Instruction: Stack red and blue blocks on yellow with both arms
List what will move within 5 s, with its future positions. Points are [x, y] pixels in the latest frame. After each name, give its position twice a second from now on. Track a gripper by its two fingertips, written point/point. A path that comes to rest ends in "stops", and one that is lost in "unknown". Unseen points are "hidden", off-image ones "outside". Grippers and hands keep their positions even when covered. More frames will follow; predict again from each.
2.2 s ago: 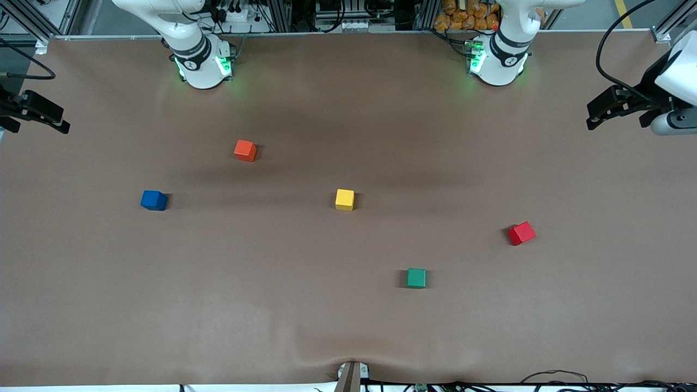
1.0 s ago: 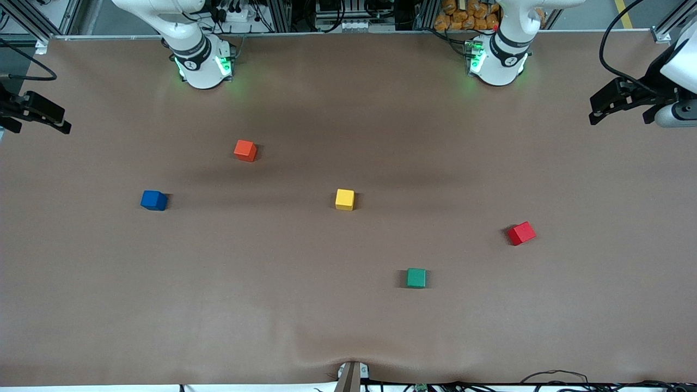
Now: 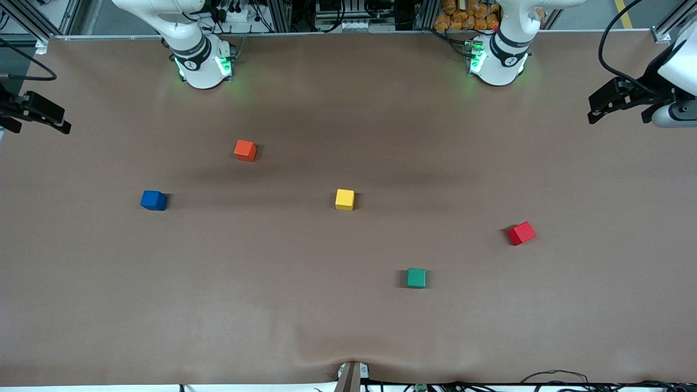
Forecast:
robot's left gripper: [594, 121]/[645, 119] [593, 122]/[643, 120] [593, 122]/[643, 120] [593, 122]/[643, 120] [592, 122]/[642, 120] [591, 122]/[641, 120] [589, 123]/[638, 120] [596, 124]/[644, 121] [592, 141]/[638, 137] [576, 168]/[617, 162] [554, 185]/[590, 178]

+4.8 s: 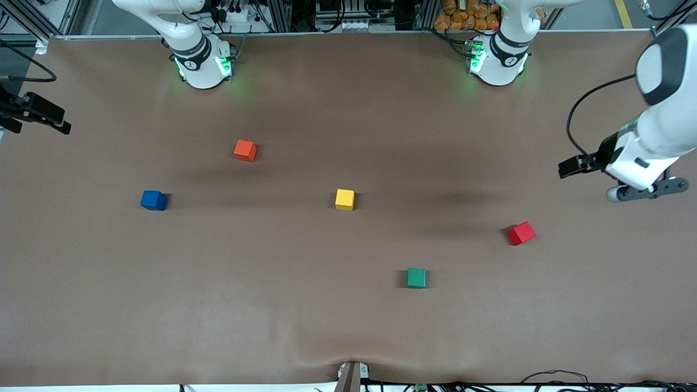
robot's left gripper: [564, 177]/[601, 170] [548, 190]/[582, 181] [539, 202]/[571, 193] [531, 211]/[562, 202] [527, 224]/[556, 214] [523, 231]/[550, 220] [519, 237]/[545, 226] [517, 239]/[542, 229] [517, 238]/[537, 230] stops

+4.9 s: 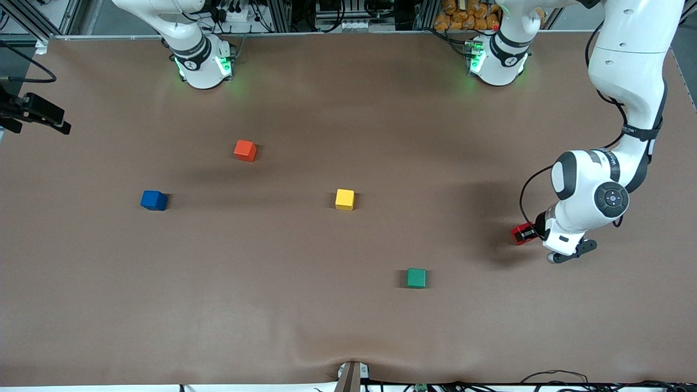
red block: [525, 233] [529, 231] [533, 229] [532, 226] [526, 220] [521, 215] [500, 209] [467, 199] hidden hidden hidden
robot's left gripper: [521, 239]/[535, 232] [526, 239]/[541, 232] [530, 235]/[545, 229] [532, 233]/[549, 227] [527, 226]/[545, 220] [517, 219]/[535, 214] [494, 212]/[513, 209] [461, 201]/[480, 200] [431, 191]/[450, 193] [403, 188]/[422, 189] [383, 184]/[401, 186]

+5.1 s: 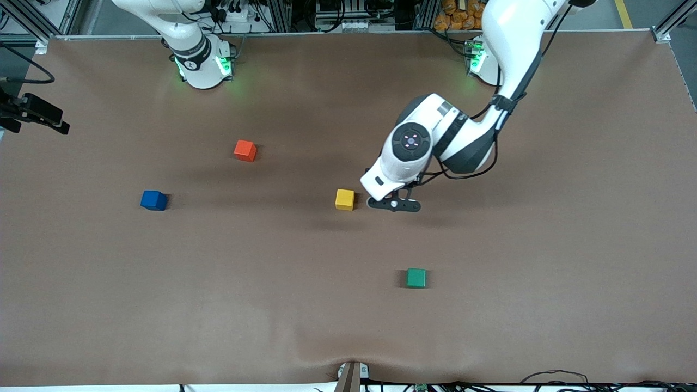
red block: hidden [375, 189] [358, 188] [352, 190] [349, 192] stops
robot's left gripper: [378, 185]/[397, 187] [361, 189]/[379, 191] [345, 188]/[363, 189] [338, 193]/[356, 194] [337, 194]/[354, 195] [336, 196]/[354, 197] [336, 196]/[353, 197] [336, 196]/[353, 197] [331, 195]/[360, 196] [328, 194]/[358, 195] [328, 186]/[361, 187]
robot's right gripper: [21, 129]/[66, 130] [21, 128]/[66, 130] [21, 128]/[66, 130] [21, 128]/[66, 130] [21, 128]/[66, 130] [21, 128]/[66, 130] [21, 128]/[66, 130] [21, 128]/[66, 130] [15, 128]/[61, 130] [17, 137]/[61, 140] [49, 168]/[88, 172]

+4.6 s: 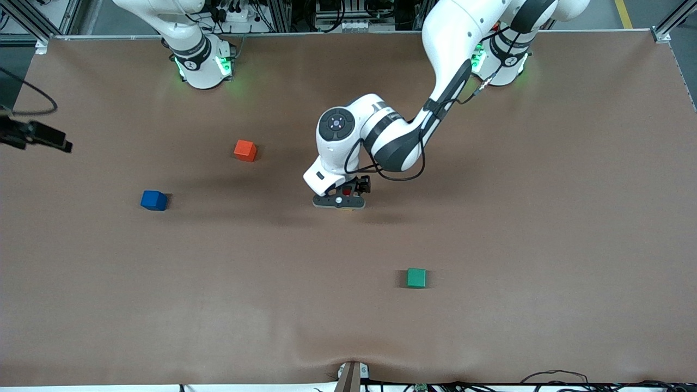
blue block: [155, 200] [155, 200] [155, 200] [155, 200] [155, 200] [155, 200] [155, 200] [153, 200] [153, 199] [149, 199] [136, 193]
robot's left gripper: [327, 193]/[357, 195] [333, 184]/[367, 184] [362, 179]/[399, 176] [392, 171]/[431, 165] [434, 168]/[476, 157] [468, 163]/[510, 150] [490, 159]/[534, 145] [512, 157]/[558, 146] [525, 157]/[572, 147] [528, 158]/[575, 148] [540, 162]/[587, 152]
robot's right gripper: [27, 146]/[70, 150] [56, 175]/[94, 178] [75, 194]/[109, 198] [109, 206]/[139, 208] [116, 204]/[145, 205] [128, 202]/[155, 202] [133, 202]/[158, 203] [140, 202]/[155, 201] [141, 202]/[156, 200] [139, 203]/[154, 200] [123, 200]/[139, 197]

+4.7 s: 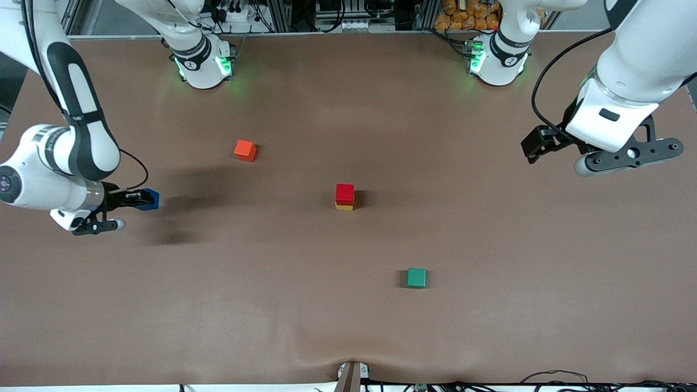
blue block: [146, 199] [130, 189] [113, 178] [109, 170] [148, 167] [193, 174] [243, 188] [286, 196] [317, 194] [336, 194] [347, 191]
robot's left gripper: [534, 160]/[582, 150] [542, 163]/[589, 152] [541, 166]/[588, 155] [548, 170]/[595, 158] [561, 173]/[608, 161] [583, 176]/[631, 167] [587, 177]/[635, 167] [584, 177]/[632, 171] [574, 176]/[623, 172] [584, 159]/[633, 157] [580, 141]/[628, 140]
robot's right gripper: [134, 203]/[150, 200] [113, 198]/[130, 195] [94, 185]/[113, 181] [94, 174]/[115, 170] [129, 170]/[151, 168] [183, 176]/[205, 176] [231, 189]/[253, 190] [273, 197]/[295, 198] [306, 194]/[326, 196] [320, 192]/[339, 194] [335, 193]/[354, 194]

